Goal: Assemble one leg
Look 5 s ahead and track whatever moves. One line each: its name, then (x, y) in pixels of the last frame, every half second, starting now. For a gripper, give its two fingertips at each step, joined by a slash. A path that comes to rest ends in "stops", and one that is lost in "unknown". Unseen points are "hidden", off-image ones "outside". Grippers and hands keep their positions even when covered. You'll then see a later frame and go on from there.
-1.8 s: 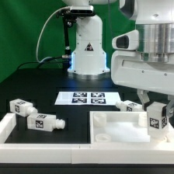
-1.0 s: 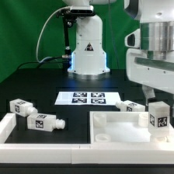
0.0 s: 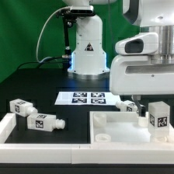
gripper: (145, 116)/outside (154, 116)/(169, 116) (151, 115)/(164, 118) (153, 113)/(159, 118) (150, 111)/(169, 118) (145, 113)/outside (144, 115)/outside (153, 115)/(166, 118) (159, 114)/(163, 119) (155, 113)/(171, 121) (146, 113)/outside

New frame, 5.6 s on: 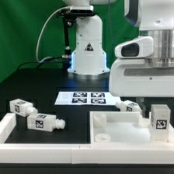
gripper: (150, 118)/outside (153, 117)/(167, 120) (154, 116)/(161, 121) (145, 114)/outside (142, 116)/outside (148, 119)/outside (153, 119)/(169, 120) (155, 117)/(165, 122) (158, 116)/(163, 122) (152, 116)/outside (148, 117)/outside

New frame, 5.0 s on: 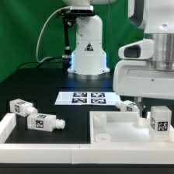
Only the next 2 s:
gripper: (148, 117)/outside (148, 119)/outside (154, 119)/(169, 120) (155, 117)/(165, 121) (158, 117)/(162, 122)

